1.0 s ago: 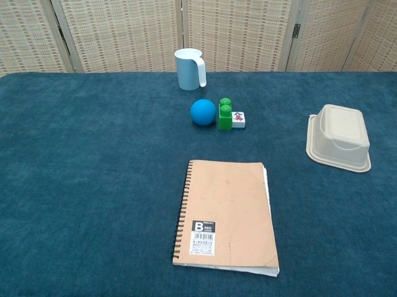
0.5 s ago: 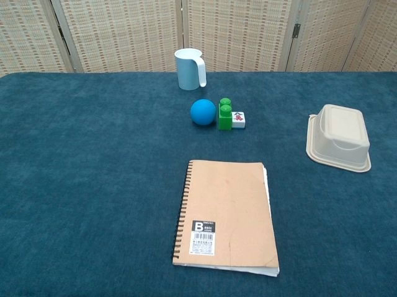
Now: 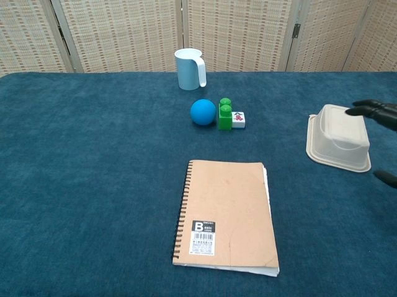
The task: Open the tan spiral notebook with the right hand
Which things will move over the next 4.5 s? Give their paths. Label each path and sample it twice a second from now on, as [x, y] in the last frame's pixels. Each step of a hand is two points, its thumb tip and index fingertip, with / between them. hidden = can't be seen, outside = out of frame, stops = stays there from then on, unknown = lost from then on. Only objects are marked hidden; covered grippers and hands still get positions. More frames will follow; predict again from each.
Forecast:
tan spiral notebook: [226, 217] [226, 217] [226, 217] [226, 217] [219, 217] [201, 217] [179, 216] [149, 219] stops
right robot hand: [374, 173]/[346, 112] [305, 187]/[278, 134] [284, 192]/[259, 141] [270, 192]/[247, 142] [258, 188]/[237, 138] [227, 177]/[199, 127] [174, 162]/[140, 110] [143, 150]/[119, 98] [240, 119]/[215, 61] outside

